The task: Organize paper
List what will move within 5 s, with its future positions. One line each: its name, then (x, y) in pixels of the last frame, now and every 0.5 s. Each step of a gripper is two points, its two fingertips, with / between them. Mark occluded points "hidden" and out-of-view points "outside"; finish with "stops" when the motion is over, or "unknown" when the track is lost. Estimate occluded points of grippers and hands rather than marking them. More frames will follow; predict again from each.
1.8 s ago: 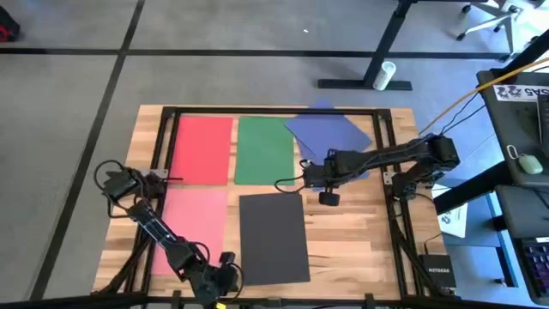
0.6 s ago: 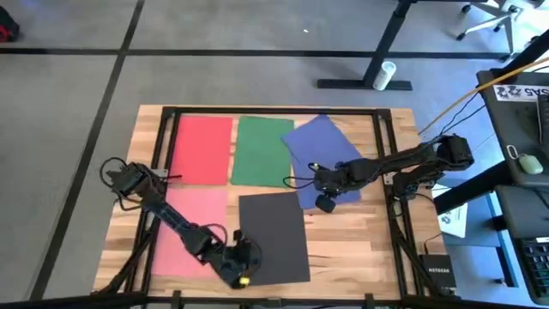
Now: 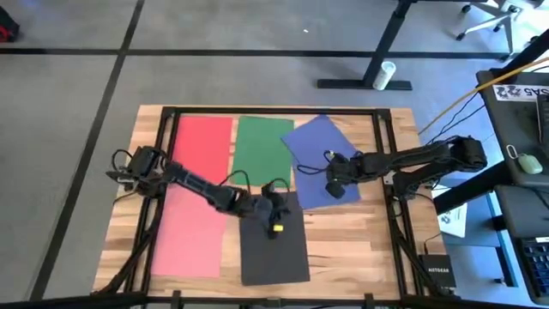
blue paper sheet: (323, 149) (323, 149) (323, 150) (324, 151) (325, 151) (328, 152) (331, 152) (332, 154) (337, 160) stops
left gripper: (282, 230)/(283, 227) (297, 201)/(298, 198) (300, 197)/(301, 194) (304, 192)/(304, 190) stops
right gripper: (329, 157)/(332, 154) (328, 158)/(331, 155) (329, 159)/(332, 156) (330, 160)/(333, 157) (330, 160)/(333, 158) (328, 160)/(332, 158) (326, 160)/(330, 158) (320, 162)/(323, 158) (315, 166)/(319, 162) (320, 177)/(323, 174) (325, 194)/(329, 191)

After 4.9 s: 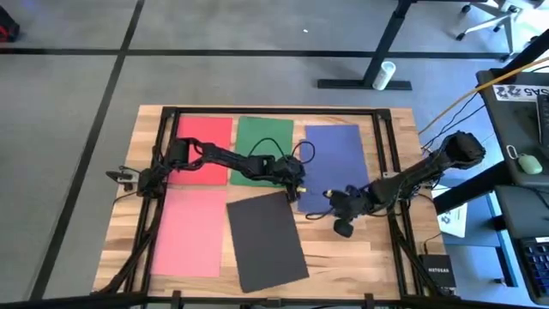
blue paper sheet: (335, 159) (330, 156) (328, 153) (330, 152) (330, 152) (330, 152) (329, 152) (325, 150) (328, 151) (329, 157) (327, 167)
right gripper: (325, 195)/(329, 191) (326, 193)/(330, 189) (327, 191)/(330, 188) (326, 191)/(330, 187) (323, 187)/(327, 183) (318, 180)/(321, 177) (313, 180)/(316, 177) (312, 180)/(315, 177) (311, 181)/(315, 177) (308, 184)/(311, 180) (304, 189)/(307, 185)

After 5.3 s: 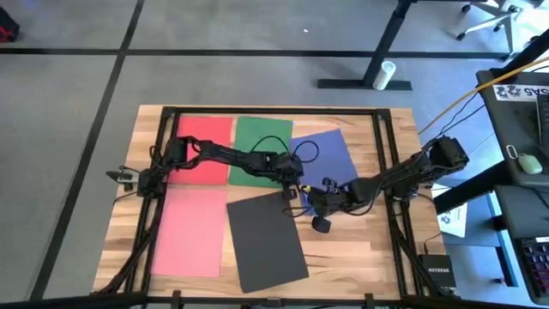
right gripper: (304, 191)/(307, 187) (305, 196)/(308, 192) (308, 196)/(311, 192) (330, 173)/(334, 169) (337, 159)/(341, 155) (341, 149)/(345, 146) (341, 147)/(345, 145) (341, 146)/(346, 143) (343, 146)/(348, 144) stops

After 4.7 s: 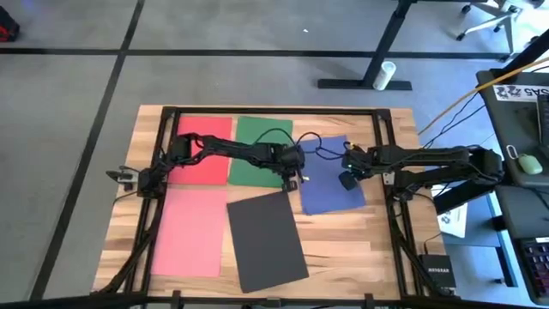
left gripper: (303, 184)/(309, 179) (304, 180)/(310, 175) (306, 176)/(312, 172) (306, 173)/(312, 169) (306, 171)/(312, 166) (308, 167)/(313, 163) (311, 165)/(316, 160) (310, 175)/(317, 170) (301, 211)/(308, 207) stops
right gripper: (346, 147)/(351, 144) (346, 146)/(351, 144) (346, 146)/(351, 143) (346, 146)/(351, 143) (346, 145)/(351, 143) (345, 145)/(351, 142) (344, 143)/(349, 141) (342, 143)/(348, 140) (342, 159)/(348, 156) (346, 175)/(351, 171) (348, 186)/(352, 183)

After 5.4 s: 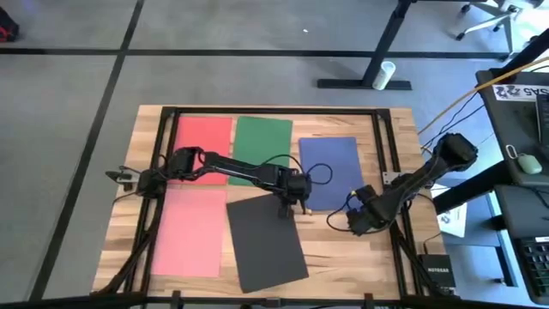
right gripper: (349, 196)/(353, 192) (349, 196)/(353, 192) (348, 197)/(352, 193) (348, 197)/(352, 193) (345, 198)/(349, 194) (341, 200)/(346, 196) (345, 204)/(350, 201) (344, 208)/(348, 203) (343, 210)/(347, 205) stops

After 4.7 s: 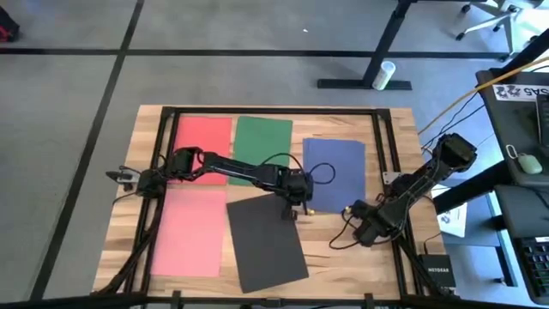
left gripper: (306, 215)/(314, 212) (307, 213)/(314, 209) (309, 202)/(317, 197) (312, 179)/(319, 174) (311, 166)/(318, 162) (309, 161)/(315, 158) (307, 157)/(312, 154) stops
right gripper: (343, 213)/(347, 209) (344, 211)/(348, 207) (343, 203)/(348, 199) (343, 175)/(348, 170) (346, 143)/(351, 139) (349, 134)/(353, 130) (351, 125)/(356, 122) stops

